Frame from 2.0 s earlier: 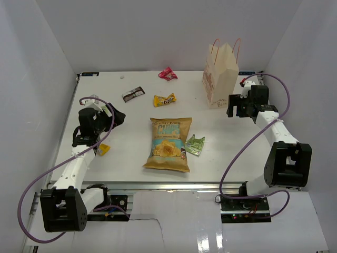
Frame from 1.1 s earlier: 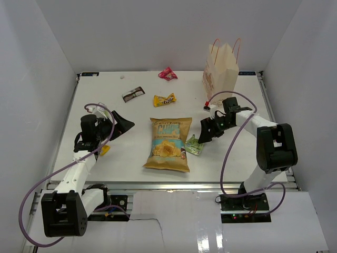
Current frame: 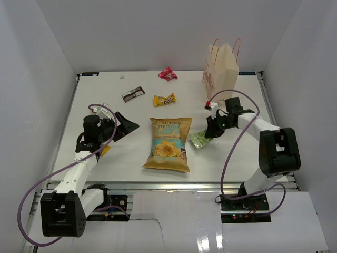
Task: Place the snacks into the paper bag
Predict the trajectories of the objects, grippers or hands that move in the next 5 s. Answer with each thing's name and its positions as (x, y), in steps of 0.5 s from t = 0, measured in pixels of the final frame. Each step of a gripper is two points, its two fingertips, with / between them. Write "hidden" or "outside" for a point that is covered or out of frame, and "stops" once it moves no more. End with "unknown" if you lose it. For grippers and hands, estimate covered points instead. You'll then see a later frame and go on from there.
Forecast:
green snack packet: (201, 139) (223, 70) (227, 51) (224, 53) hidden hidden hidden hidden hidden hidden hidden
yellow M&M's packet: (164, 100) (164, 100) (164, 100) (164, 100) (164, 100) (164, 100) (165, 101) (167, 106) (173, 106) (176, 111) (189, 94)
robot's left gripper: (128, 131)/(138, 125) (131, 131)/(141, 125) (132, 131)/(141, 126) (134, 131)/(143, 124) (148, 97)/(159, 90) (148, 102)/(161, 100) (157, 101)/(161, 100) (161, 105)/(161, 105) (168, 103)/(168, 103) (173, 109)/(173, 109) (173, 110)/(173, 110)
robot's right gripper: (205, 136)/(206, 136) (230, 67)/(230, 67) (244, 44)/(244, 44) (233, 48)/(236, 46) (224, 65)/(239, 54) (214, 113)/(222, 102) (211, 118)/(217, 106) (201, 129)/(200, 112) (181, 115)/(183, 98) (178, 119)/(177, 103) (179, 115)/(179, 110)

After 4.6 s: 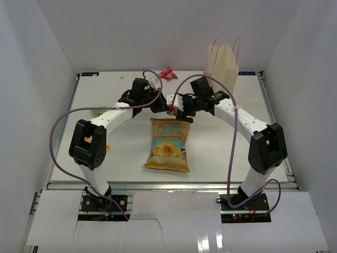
yellow M&M's packet: (176, 111) (191, 91) (206, 70) (232, 40) (230, 42) hidden hidden hidden hidden hidden hidden
brown chocolate bar: hidden hidden (133, 94) (133, 94) (133, 94) (133, 94) (134, 94) (134, 93) (132, 94) (130, 101) (139, 106)
robot's left gripper: (173, 109)/(173, 109) (172, 110)/(173, 110) (144, 92)/(156, 87) (127, 127)/(139, 120) (124, 130)/(134, 121) (128, 126)/(136, 115) (128, 102)/(129, 90) (131, 99)/(130, 89) (129, 97)/(129, 97) (128, 104)/(128, 104) (133, 104)/(133, 104)
robot's right gripper: (179, 120)/(178, 106) (179, 115)/(179, 110) (191, 104)/(192, 100) (233, 45)/(237, 42) (226, 49)/(232, 46) (220, 59)/(232, 51) (218, 106)/(226, 96) (217, 112)/(225, 102) (215, 113)/(221, 103) (199, 126)/(200, 113) (160, 112)/(165, 103)

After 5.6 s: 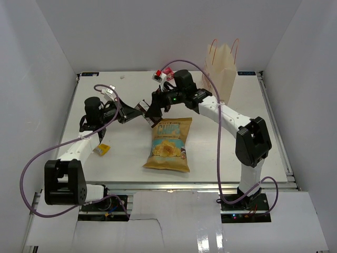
brown chocolate bar: (148, 113) (153, 114) (194, 70) (224, 41) hidden hidden hidden hidden hidden hidden hidden
green snack packet: hidden hidden hidden hidden hidden (100, 111) (109, 110) (120, 108) (160, 110) (164, 111) (200, 74)
robot's left gripper: (142, 112)/(142, 112) (144, 115)/(144, 115) (129, 102)/(138, 98) (118, 119)/(130, 112) (108, 118)/(119, 107) (96, 117)/(105, 106) (99, 112)/(101, 110) (119, 109)/(120, 107) (162, 110)/(163, 109) (166, 110)/(167, 109) (158, 99)/(164, 96)
robot's right gripper: (145, 115)/(151, 108) (149, 119)/(149, 118) (184, 77)/(185, 75) (227, 37)/(230, 37) (217, 50)/(230, 47) (212, 88)/(222, 78) (209, 103)/(216, 93) (186, 118)/(189, 105) (163, 118)/(170, 113) (166, 116)/(169, 114) (174, 109)/(174, 109)

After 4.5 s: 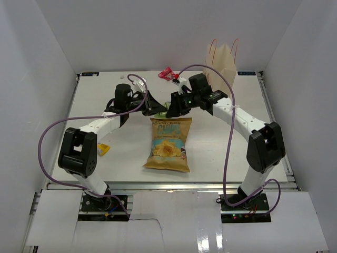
green snack packet: (164, 111) (201, 72) (229, 45) (226, 50) hidden hidden hidden hidden hidden hidden hidden
robot's left gripper: (166, 110)/(167, 109) (157, 99)/(164, 95) (128, 114)/(140, 107) (126, 122)/(138, 114) (135, 108)/(146, 101) (151, 76)/(159, 69) (151, 74)/(158, 68) (158, 76)/(163, 71) (161, 77)/(165, 73) (164, 79)/(171, 75) (165, 80)/(170, 78)
robot's right gripper: (166, 116)/(169, 114) (174, 109)/(175, 109) (233, 48)/(234, 48) (224, 58)/(232, 55) (216, 68)/(229, 55) (210, 114)/(217, 101) (208, 117)/(214, 106) (208, 119)/(213, 109) (208, 119)/(213, 109) stops

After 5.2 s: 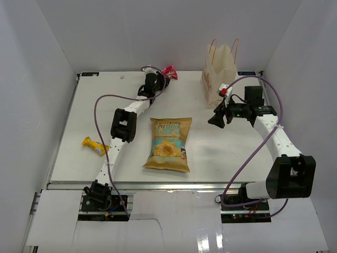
red snack packet: (169, 73) (169, 73) (169, 73) (169, 73) (170, 71) (170, 71) (170, 73) (164, 74) (168, 93) (168, 105) (191, 82)
robot's left gripper: (167, 81)/(169, 79) (167, 81)/(168, 81) (165, 80)/(169, 74) (166, 80)/(167, 76) (166, 80)/(167, 78) (166, 79)/(166, 79) (166, 80)/(166, 80) (159, 80)/(159, 80) (160, 96)/(160, 96) (159, 110)/(159, 110) (154, 113)/(159, 110)
robot's right gripper: (208, 121)/(214, 111) (209, 122)/(214, 112) (209, 123)/(214, 113) (209, 123)/(214, 114) (209, 124)/(214, 114) (209, 124)/(215, 114) (209, 123)/(215, 114) (205, 123)/(209, 115) (182, 105)/(192, 98) (168, 109)/(177, 102) (174, 104)/(174, 104)

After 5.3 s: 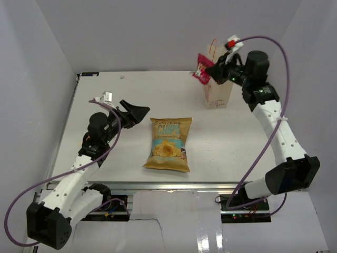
red snack packet: (203, 69) (230, 40) hidden hidden hidden hidden hidden hidden hidden hidden hidden
yellow snack bar: (96, 146) (96, 146) (96, 146) (95, 143) (102, 135) (149, 112) (172, 116) (181, 102) (207, 65) (224, 40) hidden
robot's left gripper: (139, 112)/(148, 107) (116, 131)/(130, 121) (106, 143)/(118, 131) (93, 158)/(102, 145) (102, 140)/(104, 138) (158, 122)/(160, 122) (175, 126)/(176, 126) (175, 123)/(179, 125) (154, 118)/(167, 120) (145, 127)/(159, 127) (143, 131)/(157, 129)
robot's right gripper: (205, 70)/(205, 69) (234, 40)/(234, 40) (218, 53)/(234, 44) (209, 108)/(218, 92) (205, 121)/(212, 105) (174, 120)/(180, 110) (167, 112)/(176, 111) (170, 113)/(171, 113) (215, 49)/(218, 47) (220, 43)/(223, 41) (214, 50)/(230, 39)

